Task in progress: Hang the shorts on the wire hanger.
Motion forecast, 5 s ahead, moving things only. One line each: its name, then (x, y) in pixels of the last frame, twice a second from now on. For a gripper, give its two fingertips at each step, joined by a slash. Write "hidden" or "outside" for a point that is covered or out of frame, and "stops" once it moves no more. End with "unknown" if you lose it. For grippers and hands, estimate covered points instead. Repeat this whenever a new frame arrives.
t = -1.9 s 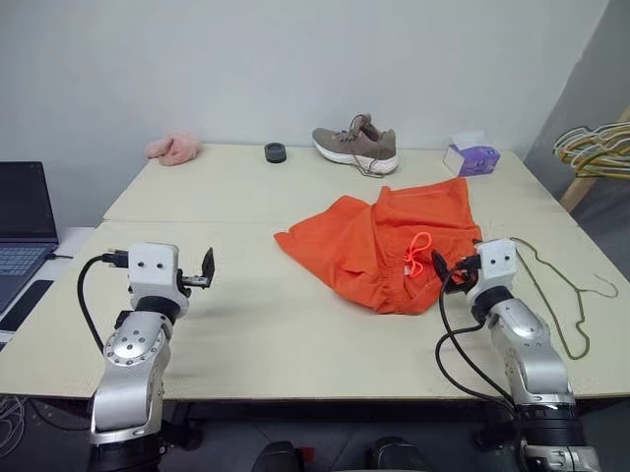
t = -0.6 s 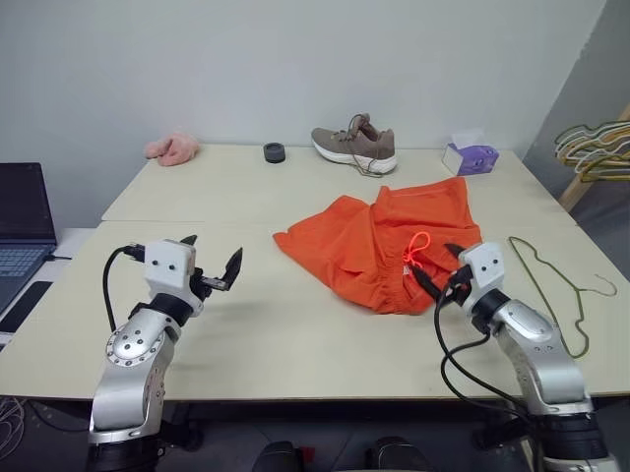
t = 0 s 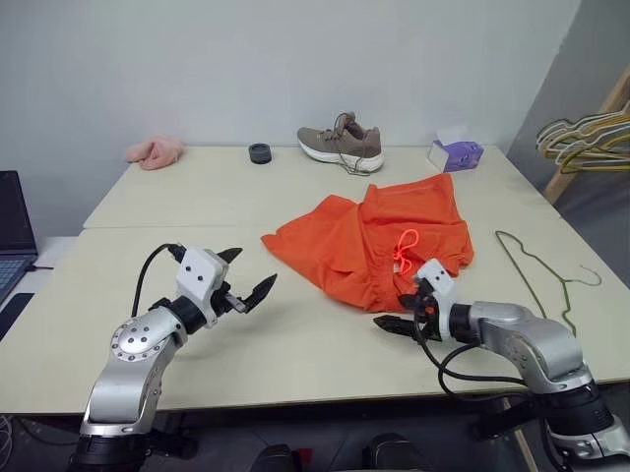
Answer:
orange shorts: (378, 243) (380, 254) (390, 265) (383, 266) (379, 262) (374, 256) (368, 253) (359, 249) (335, 255) (338, 300) (343, 315)
green wire hanger: (546, 283) (549, 283) (541, 279) (529, 273) (526, 271) (523, 270) (512, 264) (499, 259) (507, 261) (516, 265) (517, 265)
left gripper: (243, 249)/(277, 273) (246, 258)/(278, 285) (264, 275)/(289, 308) (269, 275)/(291, 311) (277, 271)/(297, 309) (288, 266)/(303, 308) (289, 270)/(293, 309) (272, 284)/(272, 303) (231, 309)/(231, 315) (230, 400)/(232, 406) (241, 440)/(242, 446)
right gripper: (373, 320)/(398, 298) (401, 327)/(409, 317) (445, 338)/(445, 325) (438, 347)/(431, 307) (423, 334)/(415, 301) (416, 305)/(414, 290) (418, 294)/(416, 283) (415, 274)/(414, 265) (384, 265)/(381, 255) (428, 339)/(424, 330) (445, 361)/(442, 353)

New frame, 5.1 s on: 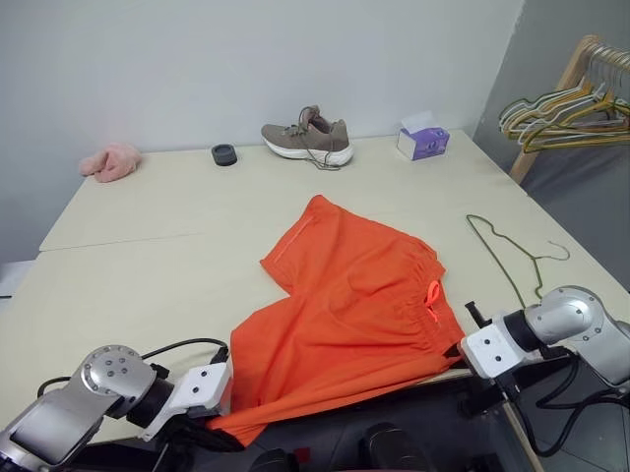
orange shorts: (344, 317) (346, 329) (344, 332) (341, 333) (340, 333) (340, 333) (339, 333) (339, 329) (339, 330) (332, 332) (328, 332)
green wire hanger: (517, 265) (518, 264) (514, 261) (508, 259) (506, 258) (506, 258) (505, 258) (507, 258) (505, 258) (496, 254) (491, 255)
left gripper: (243, 444)/(244, 450) (278, 395)/(273, 436) (295, 349)/(295, 393) (303, 327)/(305, 373) (296, 322)/(300, 367) (296, 320)/(301, 364) (300, 311)/(307, 354) (311, 305)/(319, 347) (325, 292)/(336, 333) (340, 271)/(354, 312) (342, 267)/(357, 308)
right gripper: (446, 362)/(443, 354) (459, 354)/(445, 318) (449, 298)/(461, 264) (441, 271)/(462, 239) (432, 276)/(450, 243) (430, 274)/(446, 239) (426, 260)/(436, 223) (405, 238)/(409, 228) (443, 261)/(456, 230) (483, 258)/(518, 241) (491, 261)/(511, 255)

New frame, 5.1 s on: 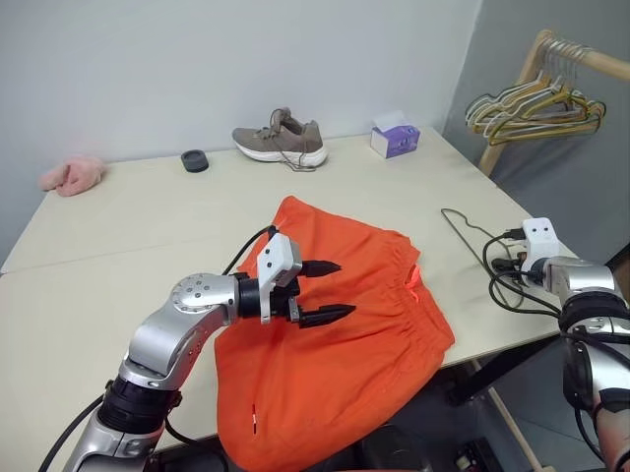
green wire hanger: (490, 256) (467, 244) (434, 211) (373, 220) (342, 226) (342, 235) (350, 262) (355, 272) (365, 269) (411, 261) (477, 278)
left gripper: (342, 267)/(356, 308) (324, 252)/(342, 288) (286, 210)/(312, 238) (289, 240)/(305, 260) (300, 274)/(306, 287) (300, 283)/(302, 289) (297, 286)/(300, 292) (299, 290)/(302, 297) (308, 278)/(311, 290) (303, 248)/(312, 271) (292, 246)/(304, 275)
right gripper: (491, 263)/(506, 258) (480, 249)/(484, 246) (454, 205)/(456, 200) (399, 209)/(400, 204) (371, 219)/(372, 208) (373, 253)/(379, 216) (391, 278)/(401, 234) (383, 300)/(385, 277) (394, 288)/(396, 282) (438, 289)/(440, 284) (496, 322)/(498, 317)

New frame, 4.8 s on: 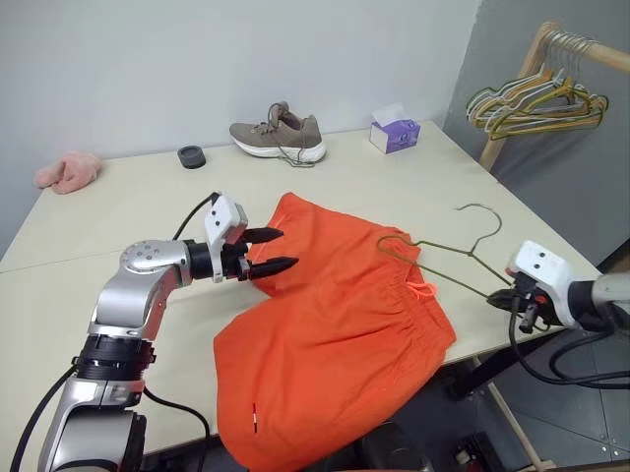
green wire hanger: (463, 264) (500, 300) (476, 290) (494, 275) (496, 292) (488, 297) (479, 292) (461, 279) (434, 253) (396, 255) (384, 259)
left gripper: (285, 233)/(299, 260) (302, 265)/(310, 298) (294, 263)/(304, 295) (285, 262)/(296, 294) (287, 261)/(297, 293) (289, 260)/(299, 293) (288, 262)/(299, 294) (287, 265)/(298, 297) (286, 249)/(299, 283) (283, 205)/(300, 243) (296, 233)/(307, 259)
right gripper: (486, 301)/(488, 296) (511, 353)/(513, 348) (490, 342)/(492, 338) (507, 325)/(509, 321) (505, 348)/(507, 344) (494, 351)/(496, 347) (482, 344)/(484, 340) (458, 325)/(460, 321) (436, 295)/(438, 291) (420, 284)/(421, 279) (411, 281)/(412, 276)

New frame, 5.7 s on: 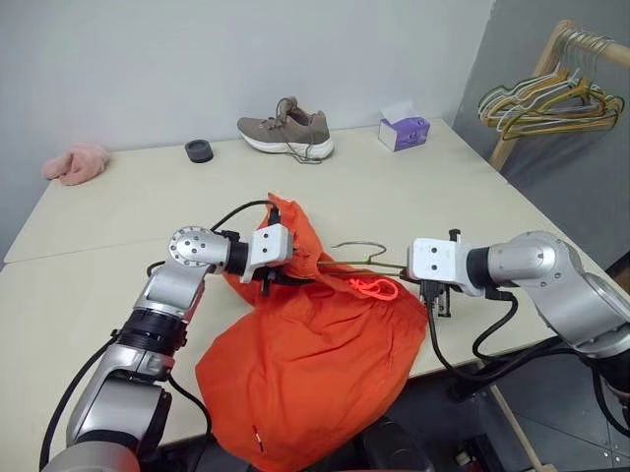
orange shorts: (308, 338) (308, 339) (305, 339) (309, 340) (327, 343) (339, 341) (342, 337) (353, 332) stops
green wire hanger: (366, 265) (361, 267) (353, 259) (349, 252) (338, 246) (337, 267) (335, 273) (339, 274) (341, 277) stops
left gripper: (313, 272)/(315, 281) (308, 276)/(309, 282) (305, 272)/(306, 278) (303, 270)/(304, 275) (296, 278)/(296, 283) (284, 291)/(284, 296) (281, 290)/(281, 294) (294, 290)/(294, 294) (298, 295)/(298, 299) (298, 297)/(298, 301) (296, 292)/(298, 301)
right gripper: (399, 276)/(400, 271) (406, 294)/(414, 280) (414, 323)/(437, 298) (390, 325)/(411, 311) (414, 295)/(418, 290) (426, 285)/(429, 281) (419, 284)/(422, 280) (398, 280)/(401, 268) (401, 293)/(407, 264) (390, 298)/(392, 277) (385, 291)/(386, 284)

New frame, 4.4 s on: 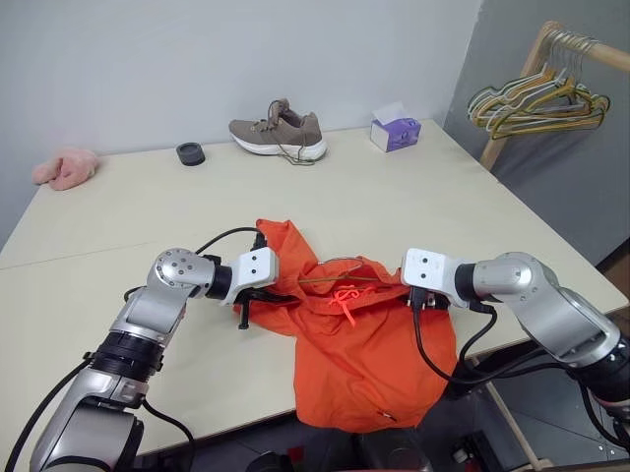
orange shorts: (359, 333) (355, 333) (360, 331) (387, 319) (463, 293) (556, 264) (623, 256) (628, 262) (628, 267) (626, 285) (628, 293)
green wire hanger: (341, 278) (340, 281) (356, 272) (424, 251) hidden hidden hidden hidden hidden hidden hidden
left gripper: (298, 296)/(298, 300) (297, 301)/(297, 305) (288, 256)/(302, 287) (295, 233)/(305, 259) (341, 223)/(355, 256) (382, 201)/(401, 245) (418, 194)/(440, 248) (417, 196)/(442, 250) (420, 196)/(444, 250) (426, 198)/(450, 253) (326, 172)/(362, 201)
right gripper: (393, 300)/(395, 275) (381, 292)/(382, 285) (402, 287)/(403, 281) (454, 295)/(456, 290) outside outside outside outside outside outside (475, 212)/(525, 195)

